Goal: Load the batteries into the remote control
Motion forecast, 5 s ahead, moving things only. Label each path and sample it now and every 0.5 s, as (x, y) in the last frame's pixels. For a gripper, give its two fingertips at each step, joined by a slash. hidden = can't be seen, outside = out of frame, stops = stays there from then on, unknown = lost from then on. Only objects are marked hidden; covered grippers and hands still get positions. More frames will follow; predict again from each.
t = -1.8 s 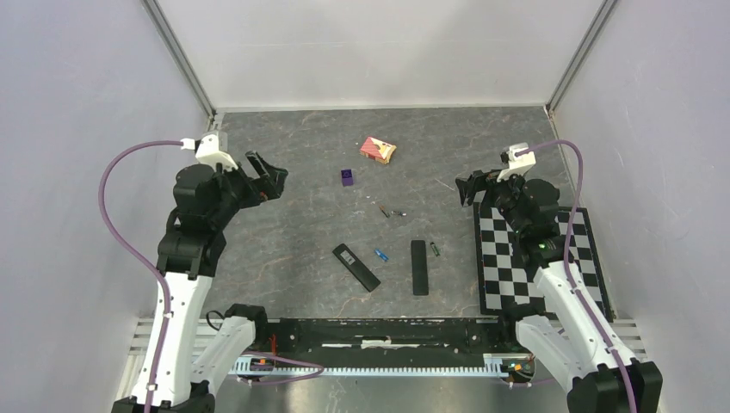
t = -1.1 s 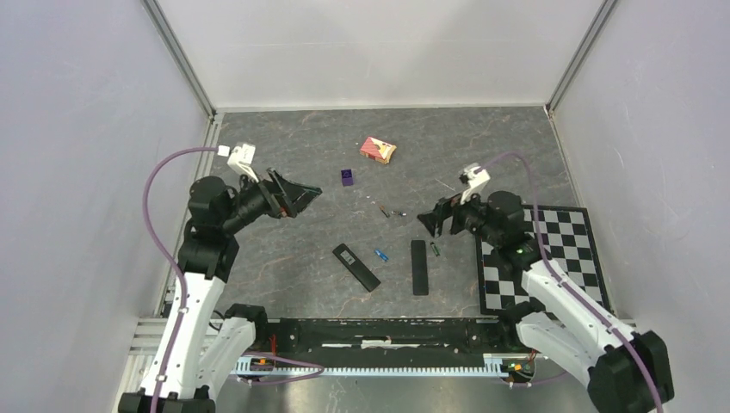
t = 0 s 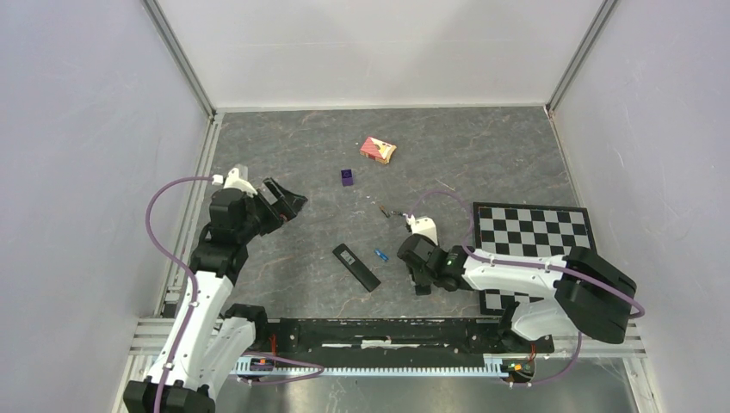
black remote control: (421, 267) (402, 240) (378, 220) (371, 217) (368, 208) (368, 189) (369, 188) (371, 188) (372, 188) stops
black battery cover: (421, 281) (405, 254) (386, 234) (381, 230) (379, 221) (382, 202) (383, 201) (384, 202) (385, 202) (387, 200) (389, 197)
robot's left gripper: (282, 212)/(305, 198) (327, 230)/(346, 219) (356, 216)/(370, 207) (367, 213)/(368, 213) (368, 199)/(369, 199) (371, 182)/(371, 181) (370, 179)/(370, 178) (372, 179)/(372, 178) (374, 180)/(374, 179) (370, 171)/(370, 170) (371, 169)/(371, 167)
robot's right gripper: (413, 274)/(426, 270) (404, 251)/(414, 247) (378, 232)/(387, 223) (365, 228)/(373, 219) (382, 218)/(400, 208) (380, 203)/(385, 205) (377, 194)/(379, 197) (380, 196)/(380, 196) (387, 199)/(387, 199) (382, 194)/(383, 196) (379, 192)/(379, 192)

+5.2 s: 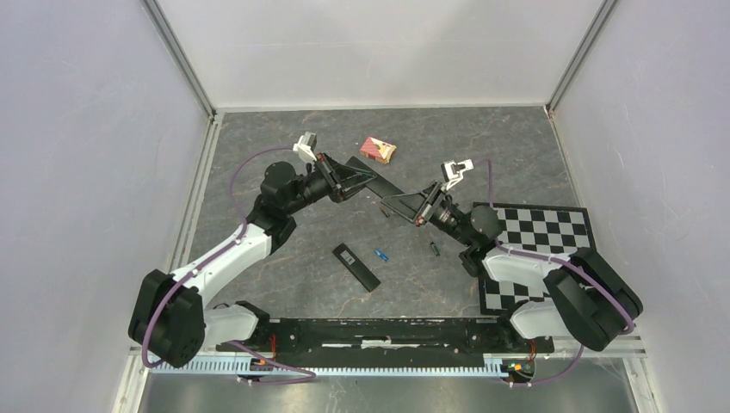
black remote control: (376, 184) (367, 174) (365, 175) (370, 183) (369, 186) (362, 182) (359, 180) (358, 180) (355, 182) (346, 192) (339, 200)
black battery cover: (390, 196) (383, 186) (381, 187) (384, 196) (383, 198) (376, 194) (374, 193) (374, 193) (375, 195) (381, 191) (427, 209)
robot's left gripper: (373, 173)/(373, 172) (366, 169)/(367, 168) (364, 167)/(365, 166) (367, 171)/(368, 170) (368, 177)/(369, 176) (359, 173)/(360, 172) (356, 172)/(357, 171) (356, 173)/(357, 171) (354, 175)/(355, 174) (345, 186)/(347, 185) (338, 195)/(339, 194)
robot's right gripper: (383, 198)/(383, 198) (388, 195)/(389, 197) (378, 176)/(379, 176) (380, 188)/(380, 188) (381, 195)/(381, 195) (381, 191)/(384, 193) (383, 198)/(385, 200) (382, 197)/(384, 200) (383, 198)/(383, 199) (386, 195)/(386, 195) (428, 211)/(428, 212)

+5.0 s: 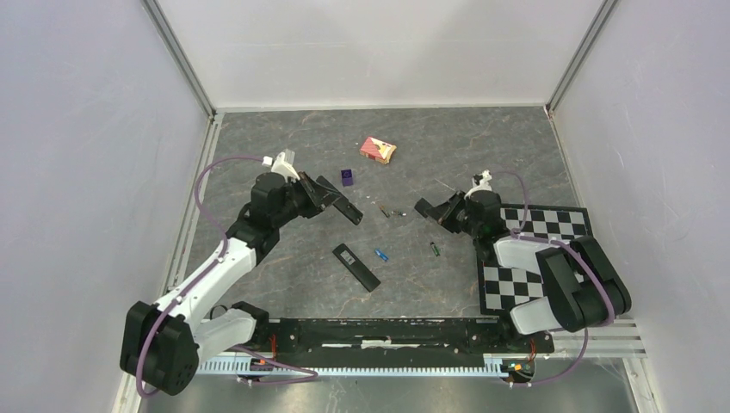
black remote control: (339, 200) (346, 208) (336, 207) (326, 207) (319, 206) (325, 209) (338, 209) (354, 203) (356, 200) stops
black and copper battery: (384, 212) (384, 212) hidden hidden hidden hidden hidden (374, 208) (367, 211) stops
robot's left gripper: (338, 195)/(340, 194) (346, 201)/(348, 201) (337, 196)/(339, 196) (321, 198)/(323, 198) (319, 201)/(322, 200) (320, 202)/(323, 201) (336, 207)/(338, 207) (355, 194)/(356, 194) stops
robot's right gripper: (427, 211)/(428, 211) (437, 219)/(447, 224) (399, 203)/(414, 200) (374, 208)/(384, 202) (377, 210)/(384, 206) (381, 207)/(381, 207) (382, 195)/(383, 195) (369, 203)/(369, 203) (366, 206)/(366, 206) (365, 213)/(369, 206) (359, 211)/(375, 187)

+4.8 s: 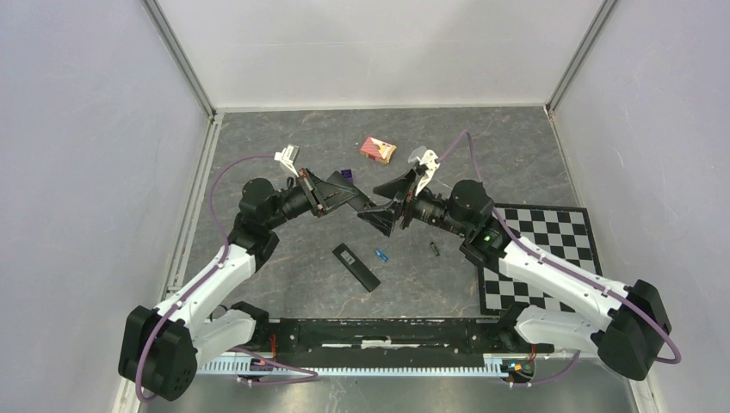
black remote control: (356, 199) (354, 192) (353, 190) (352, 189) (352, 188) (353, 189) (354, 190) (350, 195) (337, 207) (335, 209) (332, 210)
black and copper battery: (366, 211) (366, 204) hidden hidden hidden hidden hidden (363, 209) (350, 222) (346, 224) (344, 225)
robot's left gripper: (357, 192)/(358, 191) (355, 184)/(356, 183) (355, 182)/(355, 181) (354, 180)/(354, 180) (354, 180)/(354, 180) (355, 181)/(355, 180) (355, 180)/(356, 180) (354, 187)/(355, 186) (337, 200)/(338, 200) (333, 204)/(334, 204) (331, 203)/(333, 203)
robot's right gripper: (358, 212)/(372, 191) (367, 198)/(385, 191) (356, 197)/(366, 199) (357, 196)/(361, 199) (360, 198)/(361, 200) (363, 198)/(364, 199) (366, 199)/(366, 200) (375, 200)/(382, 200) (392, 236)/(407, 229) (380, 258)/(390, 247) (381, 254)/(384, 250)

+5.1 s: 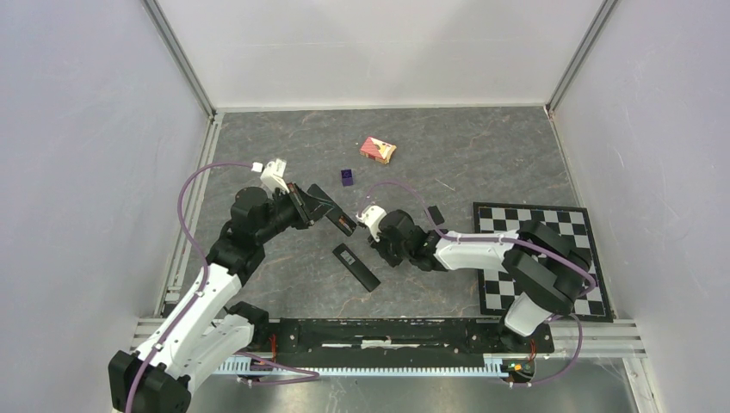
black remote control: (332, 210) (326, 211) (334, 213) (340, 215) (346, 215) stops
black and copper battery: (344, 225) (339, 226) (347, 228) (353, 230) (359, 229) (361, 228) stops
blue battery: hidden (372, 243) (366, 245) (362, 234) (364, 223) (372, 224) (370, 226) hidden hidden hidden hidden
robot's left gripper: (331, 203)/(333, 203) (326, 205)/(328, 204) (335, 207)/(336, 207) (346, 210)/(347, 210) (346, 208)/(347, 208) stops
robot's right gripper: (381, 253)/(383, 251) (374, 244)/(374, 244) (367, 247)/(367, 247) (365, 254)/(365, 254) (364, 217)/(364, 217) (378, 227)/(378, 227) (372, 228)/(372, 228) (370, 225)/(370, 225) (366, 224)/(370, 219) (361, 227)/(376, 210) (366, 226)/(388, 216)

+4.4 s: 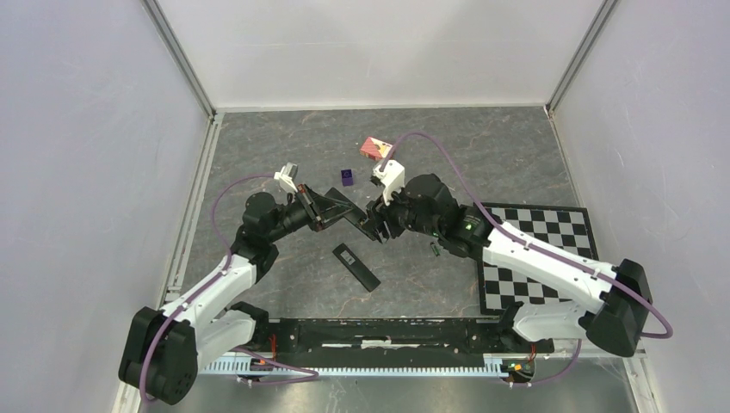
robot's right gripper: (362, 225)/(375, 210) (363, 228)/(385, 215) (373, 220)/(389, 220) (374, 215)/(380, 217) (369, 214)/(380, 217) (371, 208)/(387, 213) (368, 221)/(377, 223) (365, 220)/(369, 221) (362, 218)/(364, 219) (368, 217)/(374, 219) (382, 222)/(381, 225)

